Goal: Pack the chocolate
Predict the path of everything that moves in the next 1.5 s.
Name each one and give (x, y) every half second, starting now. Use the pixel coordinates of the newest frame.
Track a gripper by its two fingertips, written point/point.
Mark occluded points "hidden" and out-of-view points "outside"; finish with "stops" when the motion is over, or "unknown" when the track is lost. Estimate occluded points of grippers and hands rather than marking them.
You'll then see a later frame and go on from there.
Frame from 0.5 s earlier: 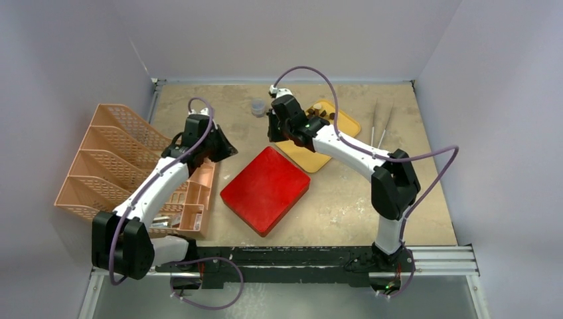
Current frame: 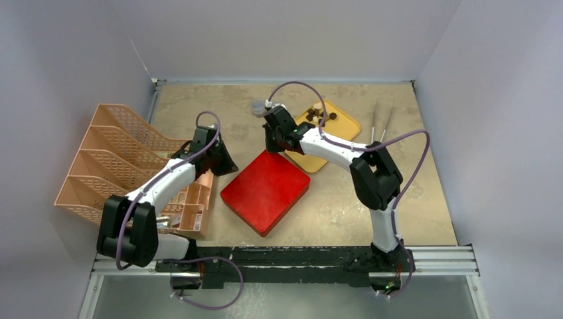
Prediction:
robot's left gripper: (237, 169)/(238, 168) (233, 162)/(237, 160) (218, 149)/(235, 146) (208, 143)/(230, 140)
robot's right gripper: (269, 148)/(269, 148) (280, 146)/(280, 146) (297, 152)/(319, 149) (318, 151)/(343, 151)

